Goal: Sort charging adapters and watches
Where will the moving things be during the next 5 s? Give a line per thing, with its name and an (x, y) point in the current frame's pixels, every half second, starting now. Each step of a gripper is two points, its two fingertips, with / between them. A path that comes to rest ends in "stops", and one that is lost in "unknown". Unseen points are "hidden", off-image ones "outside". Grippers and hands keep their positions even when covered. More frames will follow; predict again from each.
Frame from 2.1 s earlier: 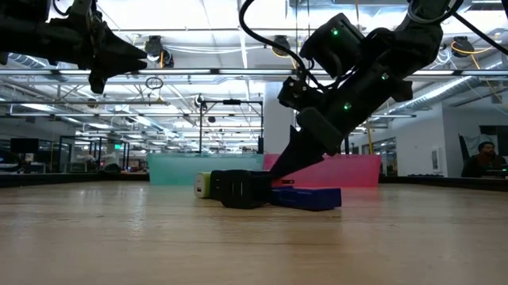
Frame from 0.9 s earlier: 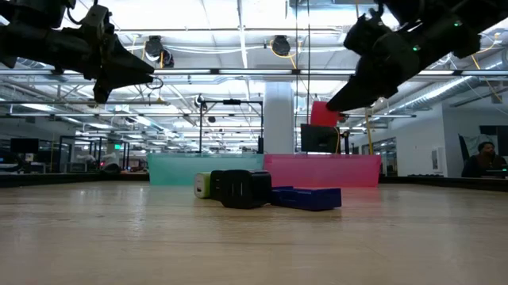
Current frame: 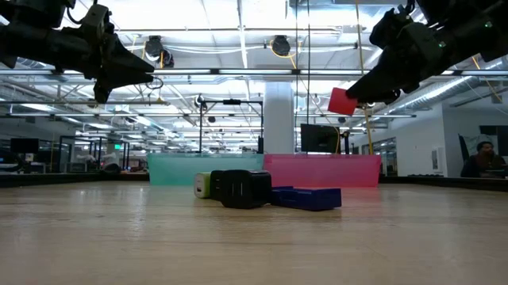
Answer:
red charging adapter: (343, 102) (333, 98) (324, 110) (322, 121) (321, 141) (317, 152) (308, 148) (299, 135) (298, 131) hidden hidden
robot's right gripper: (348, 93)/(346, 99) (337, 90)/(339, 97) (326, 103)/(331, 109) (323, 116)/(331, 120) (324, 135)/(331, 136) (316, 150)/(324, 151) (309, 145)/(316, 146) (298, 127)/(305, 129) (302, 131)/(309, 133) (311, 149)/(317, 150) (320, 160)/(327, 160)

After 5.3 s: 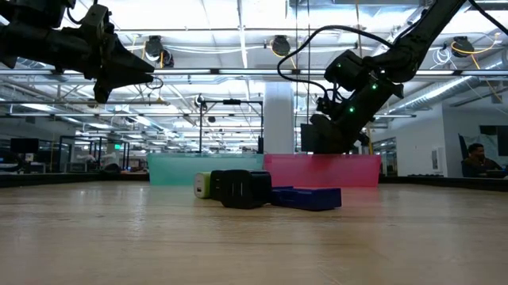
robot's left gripper: (153, 78)/(154, 69) (153, 77)/(154, 69) (153, 78)/(154, 69) (153, 78)/(154, 70) (153, 78)/(154, 69) (153, 77)/(154, 69) (154, 73)/(156, 65) (155, 67)/(157, 58) (161, 82)/(163, 73) (181, 86)/(182, 75) (195, 46)/(189, 33)
robot's right gripper: (318, 157)/(325, 158) (316, 157)/(324, 158) (315, 148)/(325, 149) (344, 122)/(351, 126) (368, 127)/(372, 132) (382, 122)/(377, 129) (416, 72)/(396, 85) (426, 67)/(404, 84) stops

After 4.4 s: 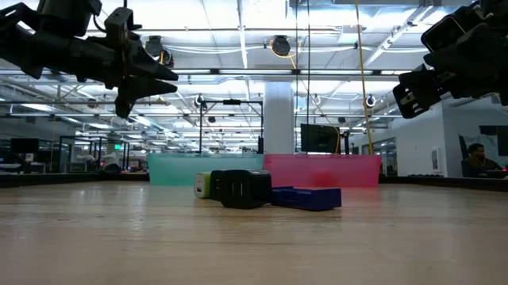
robot's left gripper: (178, 87)/(179, 77) (190, 55)/(185, 42) (240, 100)/(244, 93) (245, 158)/(261, 153) (231, 190)/(250, 191) (221, 194)/(234, 195) (222, 194)/(239, 197) (211, 198)/(224, 201) stops

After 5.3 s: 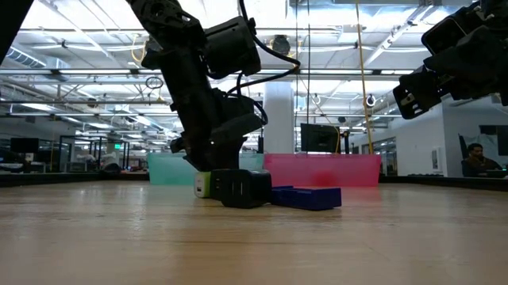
white digital clock: hidden hidden hidden (226, 161) (215, 172) (200, 182) stops
robot's left gripper: (210, 199)/(221, 201) (210, 199)/(222, 201) (213, 197)/(226, 200) (219, 169)/(230, 170) (224, 135)/(235, 132) (213, 143)/(226, 139) (187, 154)/(190, 152) (192, 168)/(195, 167) (194, 167)/(198, 166) (195, 163)/(198, 163) (192, 161)/(197, 161)

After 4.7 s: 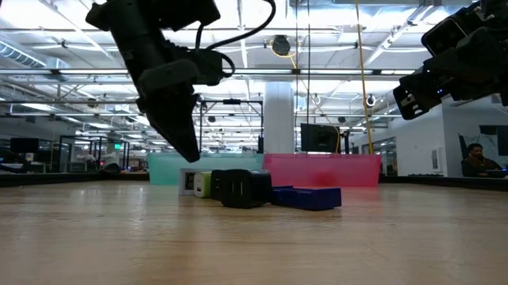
white digital clock: (200, 182) (200, 182) (200, 182) (202, 182) (206, 181) (210, 155) (219, 119) (199, 109) (187, 131) hidden hidden
robot's left gripper: (195, 161)/(198, 160) (188, 174)/(193, 176) (187, 180)/(190, 183) (189, 180)/(190, 181) (194, 177)/(196, 178) (197, 151)/(199, 152) (205, 126)/(207, 125) (192, 109)/(195, 108) (179, 133)/(183, 132) (173, 157)/(176, 157) (172, 159)/(176, 159)
robot's right gripper: (425, 74)/(404, 88) (425, 74)/(404, 88) (425, 74)/(404, 88) (425, 74)/(404, 88) (425, 74)/(404, 88) (425, 74)/(404, 89) (426, 76)/(405, 91) (419, 80)/(400, 94) stops

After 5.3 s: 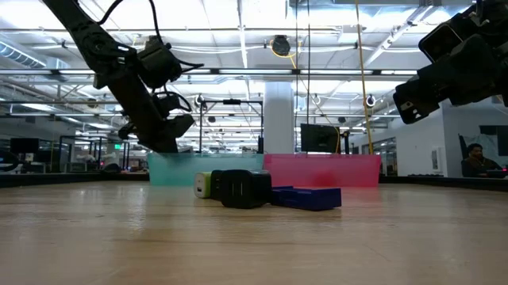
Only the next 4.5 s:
robot's left gripper: (172, 159)/(176, 159) (170, 158)/(177, 158) (183, 133)/(195, 132) (213, 89)/(221, 75) (205, 117)/(212, 100) (216, 168)/(226, 166) (206, 172)/(216, 171) (202, 174)/(212, 173) (204, 182)/(211, 185) (206, 186)/(211, 192)

